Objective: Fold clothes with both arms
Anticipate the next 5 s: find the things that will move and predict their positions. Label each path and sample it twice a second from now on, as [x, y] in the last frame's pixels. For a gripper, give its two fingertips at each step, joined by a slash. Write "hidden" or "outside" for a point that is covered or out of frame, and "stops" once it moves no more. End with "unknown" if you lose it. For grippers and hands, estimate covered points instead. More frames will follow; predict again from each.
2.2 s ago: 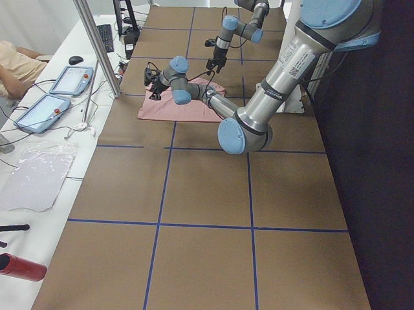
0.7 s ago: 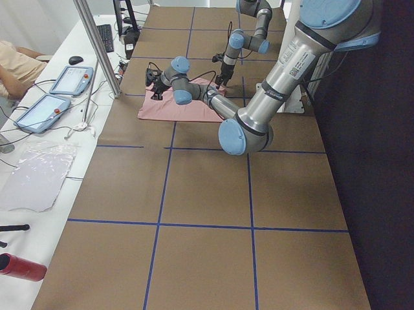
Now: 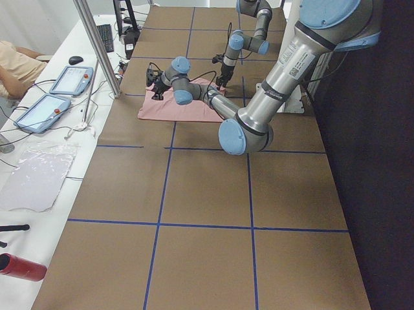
robot's left gripper: [153, 99]/[153, 92] [153, 99]/[153, 92] [155, 98]/[154, 91] [168, 98]/[167, 91] [199, 108]/[197, 100] [222, 115]/[218, 107] [229, 118]/[226, 110] [230, 119]/[226, 112] [231, 120]/[227, 113] stops
robot's right gripper: [218, 90]/[224, 87] [221, 90]/[221, 90] [221, 89]/[221, 89] [224, 83]/[224, 83] [226, 80]/[226, 80] stops

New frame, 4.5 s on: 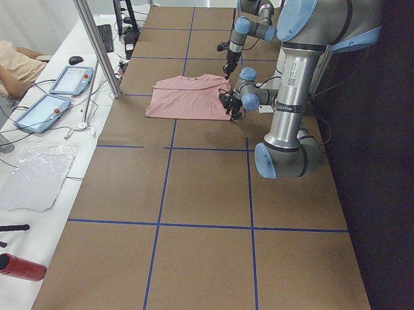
pink shirt: [190, 98] [190, 98] [190, 98] [196, 96] [202, 94] [199, 94] [194, 94] [190, 94] [188, 93] stops
robot's left gripper: [231, 121]/[227, 114] [232, 122]/[228, 115] [231, 121]/[229, 117] [230, 115]/[230, 115] [237, 103]/[237, 102] [225, 90]/[225, 90] [194, 94]/[193, 94] [187, 96]/[186, 96] [156, 107]/[155, 105] [149, 107]/[149, 99] [143, 124]/[147, 115]
robot's right gripper: [226, 80]/[226, 80] [226, 79]/[226, 79] [226, 79]/[227, 79] [226, 79]/[227, 79] [234, 70]/[234, 70] [220, 61]/[220, 61] [193, 63]/[193, 63] [185, 65]/[185, 65] [160, 69]/[162, 69] [150, 58]/[157, 55] [161, 35]/[166, 30]

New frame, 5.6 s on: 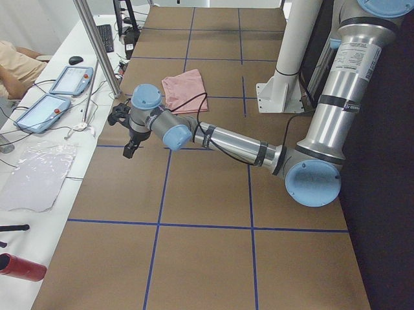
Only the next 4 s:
robot's left gripper: [130, 156]/[142, 140] [164, 182]/[173, 163] [162, 200]/[170, 180] [162, 202]/[168, 180] [163, 203]/[168, 180] [155, 210]/[162, 189] [152, 209]/[161, 188] [155, 213]/[164, 192] [162, 221]/[169, 199]
robot's right gripper: [178, 5]/[180, 1] [181, 2]/outside [184, 3]/outside [190, 4]/outside [192, 9]/[192, 5] stops

